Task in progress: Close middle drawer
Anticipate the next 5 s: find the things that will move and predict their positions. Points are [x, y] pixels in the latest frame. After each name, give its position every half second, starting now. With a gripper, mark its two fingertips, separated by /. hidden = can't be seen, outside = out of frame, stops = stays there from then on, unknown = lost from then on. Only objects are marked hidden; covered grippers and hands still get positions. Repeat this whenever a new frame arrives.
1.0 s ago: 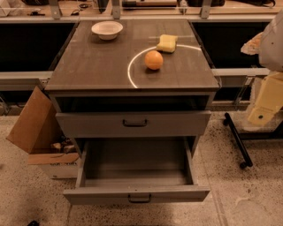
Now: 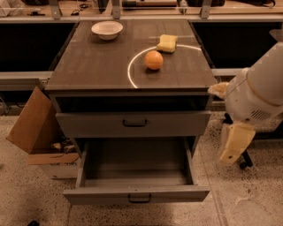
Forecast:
gray drawer with black handle: [136, 171] [136, 171] [136, 171] [136, 171] [136, 171] [136, 171] [136, 171] [136, 171] [136, 171] [136, 168] [136, 156]
robot gripper: [209, 90]/[221, 161] [198, 112]/[208, 182] [196, 121]/[205, 190] [190, 148]/[200, 212] [183, 162]/[196, 222] [180, 172]/[195, 224] [178, 178]/[194, 224] [178, 194]/[187, 224] [180, 212]/[181, 219] [177, 208]/[179, 213] [176, 198]/[178, 202]

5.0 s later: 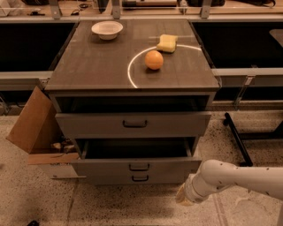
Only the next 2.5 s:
gray drawer with black handle: [136, 156] [136, 156] [136, 156] [136, 156] [136, 154] [136, 150]
robot gripper: [176, 198]/[178, 202] [177, 192]/[178, 195] [177, 185]/[179, 189] [178, 178]/[179, 181] [177, 170]/[178, 173] [175, 162]/[176, 166]

